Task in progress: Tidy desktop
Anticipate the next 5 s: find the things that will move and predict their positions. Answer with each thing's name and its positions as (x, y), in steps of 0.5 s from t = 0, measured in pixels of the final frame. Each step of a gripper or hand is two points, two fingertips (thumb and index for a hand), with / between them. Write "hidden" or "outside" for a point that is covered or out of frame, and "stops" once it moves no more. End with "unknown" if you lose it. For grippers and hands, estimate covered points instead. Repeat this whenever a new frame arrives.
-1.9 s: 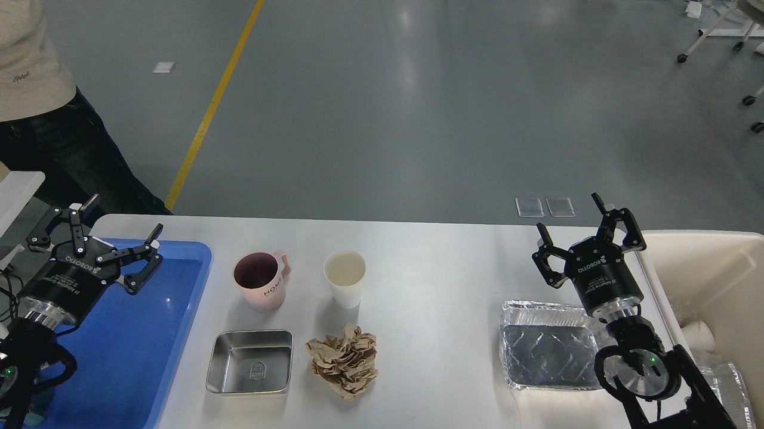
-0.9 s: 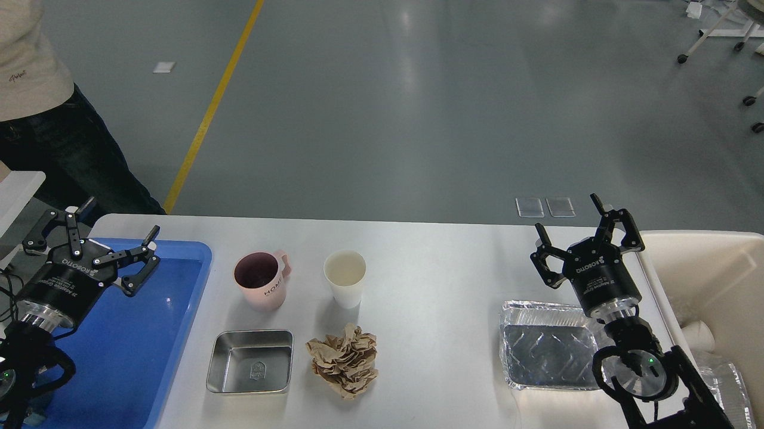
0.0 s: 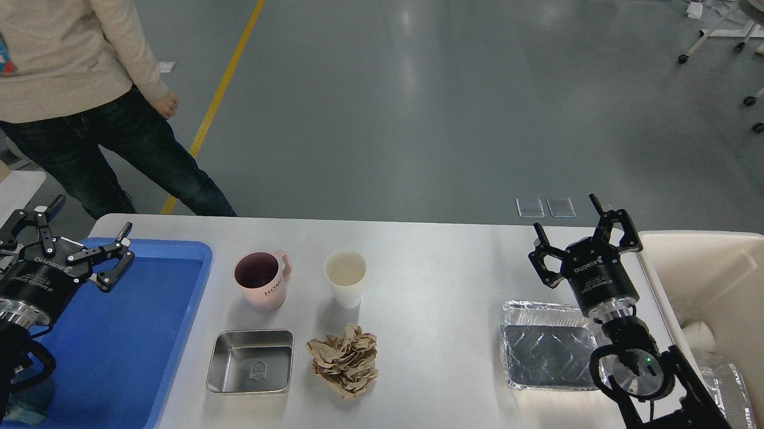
hand on the left: outside (66, 99)/(64, 114) (190, 190)/(186, 203) (259, 208)/(251, 217) (265, 176)/(258, 186) (275, 131)/(270, 141) (218, 71)/(209, 79) (126, 64)/(119, 72) outside outside outside
hand on the right: (161, 113)/(168, 118) (253, 121)/(260, 128) (292, 116)/(297, 122) (367, 132)/(373, 139) (395, 141)/(402, 149) (390, 145)/(397, 156) (297, 134)/(303, 142) (146, 151)/(149, 158) outside outside outside
robot's left gripper: (74, 196)/(134, 221) (95, 210)/(145, 245) (55, 212)/(70, 263) (85, 200)/(53, 238) (132, 234)/(87, 256) (148, 257)/(100, 267) (156, 251)/(110, 265) (184, 250)/(140, 265) (224, 261)/(182, 271) (239, 266)/(203, 278) (246, 272)/(221, 283)
robot's right gripper: (588, 190)/(538, 217) (595, 187)/(547, 217) (584, 194)/(546, 230) (573, 188)/(538, 226) (571, 188)/(536, 226) (567, 191)/(534, 230) (566, 193)/(534, 232) stops

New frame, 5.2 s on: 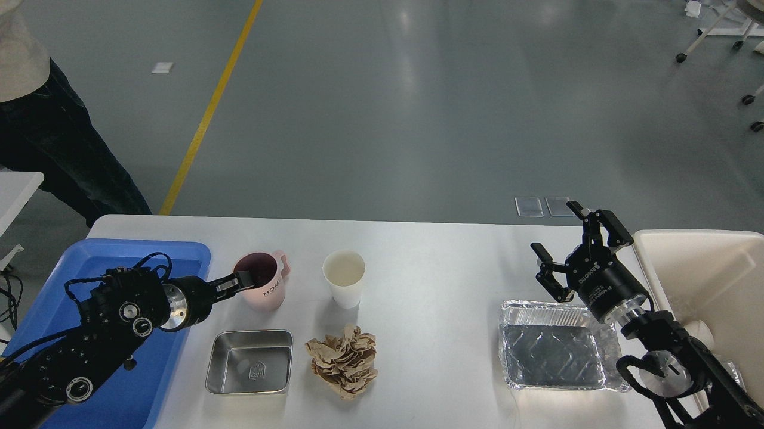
pink mug: (261, 281) (255, 270) (247, 254) (194, 238) (116, 248) (101, 320) (96, 365) (105, 375) (107, 380) stops
robot's left gripper: (248, 277)/(231, 284) (241, 290)/(241, 290) (224, 273)/(224, 273) (174, 232)/(174, 232) (78, 232)/(78, 232) (68, 318)/(68, 318) (57, 358)/(57, 358) (74, 371)/(74, 371) (79, 376)/(72, 378) (102, 357)/(48, 373) (111, 275)/(59, 287)

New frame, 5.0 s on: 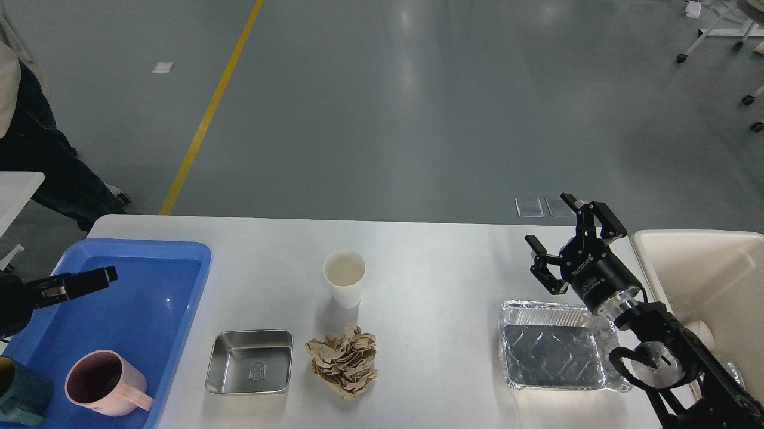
hand on the right: outside outside (12, 95)/(12, 106) outside outside outside outside outside outside outside (33, 100)/(33, 110)
robot's left gripper: (111, 275)/(59, 288) (96, 213)/(42, 224) (113, 229)/(58, 233) (145, 276)/(93, 274) (167, 260)/(118, 257) (193, 245)/(145, 246) (297, 245)/(254, 241) (318, 254)/(276, 250) (294, 302)/(252, 292) (262, 335)/(221, 312) (239, 347)/(196, 328)

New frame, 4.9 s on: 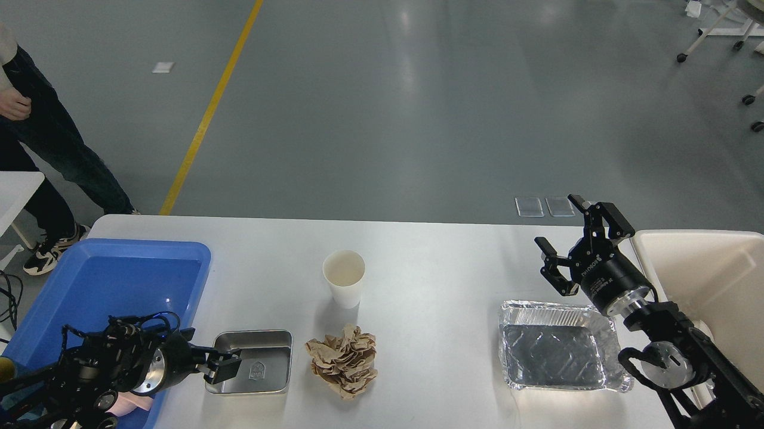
small stainless steel tray: (250, 362) (250, 362) (249, 363) (241, 370) (219, 335) (189, 292) (150, 277) (113, 288) (112, 290) (122, 296) (137, 301)
hand on the left: outside outside outside outside outside outside (120, 120)/(116, 130) (203, 110)/(204, 120) (114, 96)/(111, 107) (132, 72)/(130, 77) outside
hand on the right: (29, 100)/(29, 111) (69, 95)/(66, 106) (77, 84)/(73, 93) (56, 85)/(56, 96) (101, 72)/(103, 80) (153, 58)/(157, 64) (208, 59)/(212, 65) (264, 71)/(269, 77) (271, 97)/(279, 106) (210, 113)/(221, 122) (80, 105)/(89, 114)
robot's left gripper: (241, 344)/(199, 324) (233, 369)/(197, 356) (220, 352)/(195, 346) (209, 357)/(209, 357) (210, 340)/(210, 340) (178, 269)/(178, 269) (120, 273)/(120, 273) (74, 294)/(74, 294) (71, 301)/(71, 301) (95, 300)/(75, 308) (119, 279)/(73, 300)

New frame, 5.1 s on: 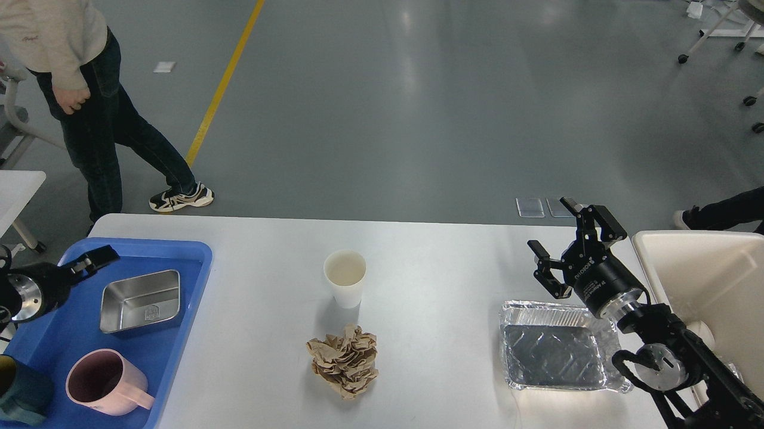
robot's left gripper: (117, 267)/(73, 290) (41, 112)/(43, 160) outside/(2, 105) outside (56, 93)/(120, 116) (148, 162)/(201, 180) (192, 182)/(241, 200) (201, 195)/(249, 214) (196, 193)/(244, 210) (199, 195)/(247, 213) (199, 203)/(246, 221)
robot's right gripper: (560, 194)/(531, 233) (562, 192)/(532, 231) (565, 190)/(535, 229) (551, 194)/(522, 234) (555, 189)/(527, 229) (574, 181)/(548, 222) (605, 170)/(596, 211) (603, 240)/(636, 252) (700, 257)/(752, 237) (728, 281)/outside (651, 314)/(697, 302)

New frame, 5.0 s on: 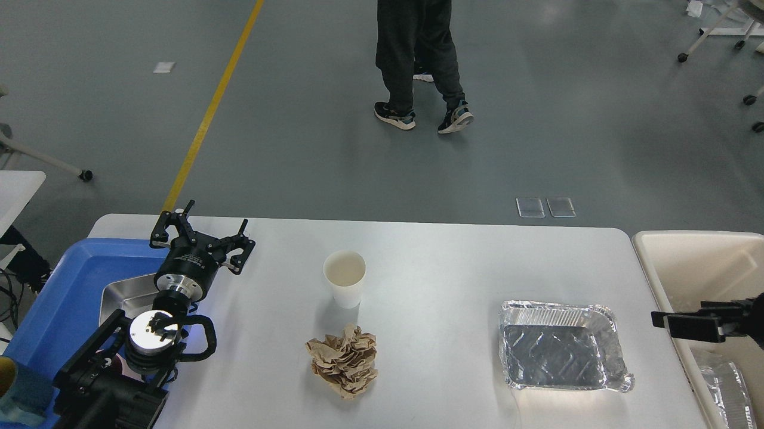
aluminium foil tray: (562, 346) (562, 346) (562, 346) (562, 346) (563, 347) (566, 348) (571, 320) (603, 284) (522, 262) (479, 236) (481, 223)
robot's left gripper: (199, 203)/(246, 220) (199, 202)/(247, 219) (193, 205)/(241, 222) (194, 205)/(242, 223) (192, 208)/(240, 225) (193, 208)/(240, 225) (193, 209)/(240, 226) (199, 210)/(246, 227) (196, 210)/(244, 228) (191, 214)/(240, 231) (188, 214)/(235, 233)
robot's right gripper: (650, 314)/(696, 303) (611, 320)/(654, 318) (604, 341)/(648, 339) (592, 340)/(632, 341) (601, 352)/(609, 352) (600, 353)/(600, 353) (599, 328)/(599, 328) (651, 284)/(651, 284) (560, 251)/(560, 251) (521, 236)/(521, 236) (516, 241)/(516, 241)

